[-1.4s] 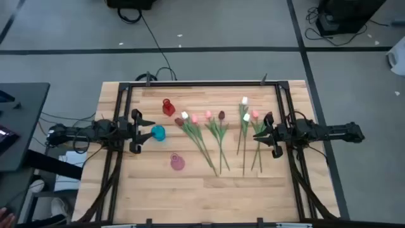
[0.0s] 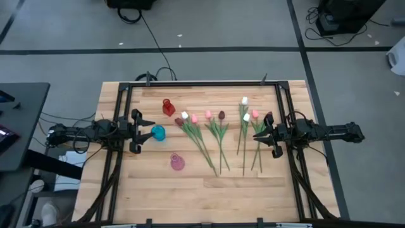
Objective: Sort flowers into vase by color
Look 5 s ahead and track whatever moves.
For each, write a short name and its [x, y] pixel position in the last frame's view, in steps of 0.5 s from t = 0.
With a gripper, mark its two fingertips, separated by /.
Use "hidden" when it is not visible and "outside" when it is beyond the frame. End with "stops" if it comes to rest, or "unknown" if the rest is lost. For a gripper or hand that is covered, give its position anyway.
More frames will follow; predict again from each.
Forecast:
robot's left gripper: [155, 123]/[155, 133] [155, 123]/[155, 133] [153, 122]/[153, 132] [150, 119]/[149, 129] [150, 118]/[149, 128] [150, 119]/[149, 128] [154, 117]/[155, 125] [156, 117]/[157, 126] [157, 120]/[157, 128] [157, 117]/[159, 125] [157, 117]/[159, 125]
robot's right gripper: [254, 139]/[253, 137] [254, 139]/[253, 137] [254, 139]/[253, 136] [269, 128]/[268, 125] [272, 126]/[272, 123] [271, 119]/[271, 116] [256, 114]/[256, 112] [238, 121]/[238, 119] [227, 124]/[230, 120] [251, 137]/[257, 134] [260, 142]/[264, 140]

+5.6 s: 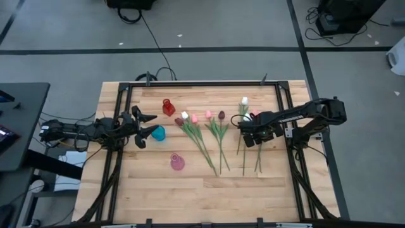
dark red tulip: [262, 136] [254, 130] [246, 123] [239, 117] [225, 117] [213, 117] [205, 117] [186, 122] [176, 127] [176, 134] [177, 139]
robot's right gripper: [260, 143]/[264, 141] [263, 141]/[263, 141] [262, 133]/[263, 133] [244, 127]/[244, 127] [227, 123]/[227, 123] [212, 126]/[212, 125] [201, 132]/[201, 132] [184, 136]/[184, 136] [171, 142]/[171, 142] [170, 151]/[170, 149] [199, 147]/[200, 140]

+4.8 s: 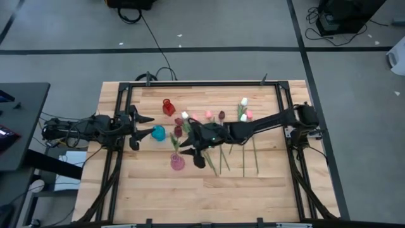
dark red tulip: [221, 134] [221, 134] [221, 134] [221, 134] [221, 136] [219, 127] [217, 118] [211, 115] [195, 136] [178, 157] [166, 161]
robot's right gripper: [181, 153]/[180, 147] [226, 140]/[230, 135] [222, 137]/[225, 134] [220, 140]/[224, 138] [220, 145]/[224, 142] [220, 146]/[224, 143] [225, 143]/[225, 143] [216, 122]/[216, 122] [187, 152]/[187, 152] [176, 161]/[176, 161] [170, 157]/[170, 157]

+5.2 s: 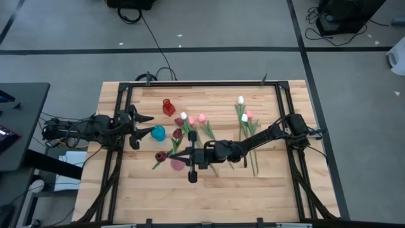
dark red tulip: [163, 158] [168, 159] [172, 160] stops
pink tulip: [211, 135] [211, 135] [211, 135] [212, 135] [210, 130] [192, 104] [170, 77] [153, 69] [153, 74] [147, 85] [146, 90]
robot's right gripper: [169, 157]/[169, 156] [175, 157]/[175, 150] [204, 147]/[206, 141] [214, 142]/[217, 137] [215, 138]/[216, 138] [194, 109]/[194, 109] [175, 89]/[175, 89] [158, 81]/[158, 80] [158, 86]/[158, 85] [160, 96]/[161, 93] [175, 98]/[176, 94]

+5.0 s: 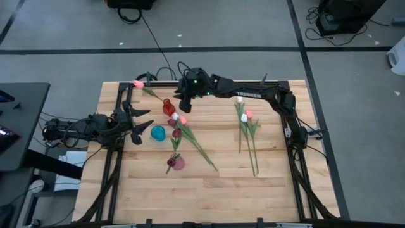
pink tulip: [252, 134] [252, 134] [252, 134] [252, 134] [252, 134] [252, 134] [251, 134] [251, 134] [245, 134] [241, 139] [241, 139]
white tulip: [240, 116] [240, 116] [240, 116] [240, 116] [240, 116] [240, 116] [240, 116] [235, 116] [229, 116] stops
white tulip: [247, 137] [247, 137] [247, 137] [247, 137] [247, 137] [247, 137] [247, 137] [244, 139] [238, 141] stops
robot's right gripper: [174, 97]/[175, 93] [189, 104]/[190, 100] [208, 105]/[211, 101] [228, 112]/[231, 109] [245, 128]/[248, 126] [254, 140]/[258, 138] [252, 141]/[255, 139] [254, 140]/[254, 140] [246, 136]/[246, 136] [246, 145]/[249, 143] [246, 148]/[249, 146]

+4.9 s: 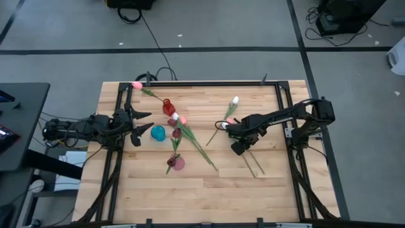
pink tulip: [145, 91] [145, 91] [145, 91] [145, 91] [145, 91] [145, 90] [145, 89] [145, 89] [145, 88] [146, 84] [147, 78]
pink tulip: [241, 139] [241, 139] [240, 139] [219, 117] [198, 96] [180, 82] [169, 80] [162, 80] [173, 88] [169, 86] [151, 81]
robot's right gripper: [246, 147]/[248, 145] [244, 146]/[247, 144] [242, 144]/[244, 143] [237, 134]/[238, 134] [199, 106]/[199, 106] [170, 83]/[170, 83] [160, 83]/[160, 82] [163, 91]/[164, 87] [182, 112]/[184, 106] [197, 135]/[200, 130] [197, 140]/[200, 135]

